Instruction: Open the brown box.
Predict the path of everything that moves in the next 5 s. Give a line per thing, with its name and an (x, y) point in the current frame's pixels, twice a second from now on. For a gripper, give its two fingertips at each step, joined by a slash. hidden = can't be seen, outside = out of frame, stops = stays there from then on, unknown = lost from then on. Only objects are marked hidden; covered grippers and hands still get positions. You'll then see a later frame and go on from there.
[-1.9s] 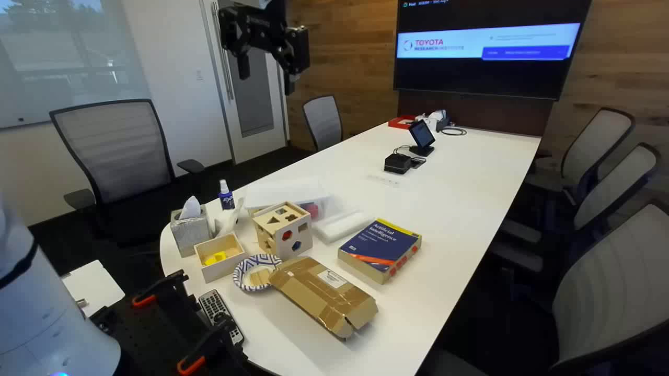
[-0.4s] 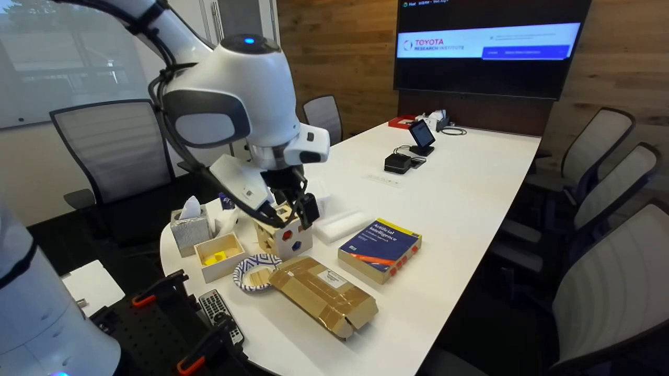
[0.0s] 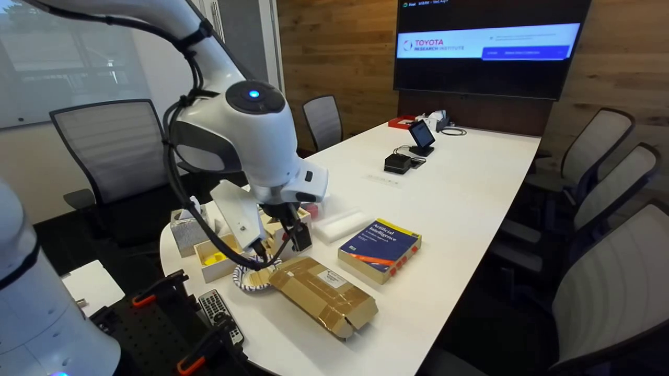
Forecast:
brown cardboard box: (323, 297) (323, 297) (323, 297) (323, 297) (323, 297) (328, 293) (330, 291) (333, 290) (334, 288) (335, 285) (336, 282)
gripper: (300, 248)/(280, 221) (292, 278)/(276, 248) (290, 304)/(278, 274) (288, 331)/(280, 299) (294, 339)/(288, 306) (302, 335)/(295, 302) (306, 328)/(296, 297) (314, 312)/(301, 285) (328, 287)/(311, 264) (341, 266)/(321, 247) (342, 261)/(322, 243)

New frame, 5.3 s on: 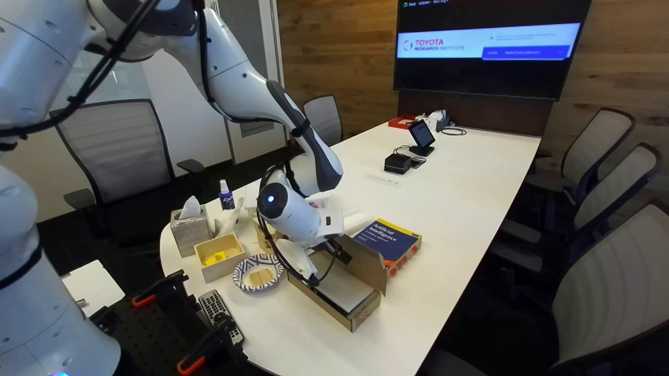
gripper: (346, 260)/(326, 244) (353, 256)/(332, 241) (352, 260)/(331, 246) (353, 264)/(332, 251) (352, 270)/(331, 255) (351, 272)/(331, 256) (352, 272)/(332, 256) (353, 271)/(333, 255) (354, 262)/(334, 246) (354, 241)/(331, 228) (345, 234)/(320, 223)

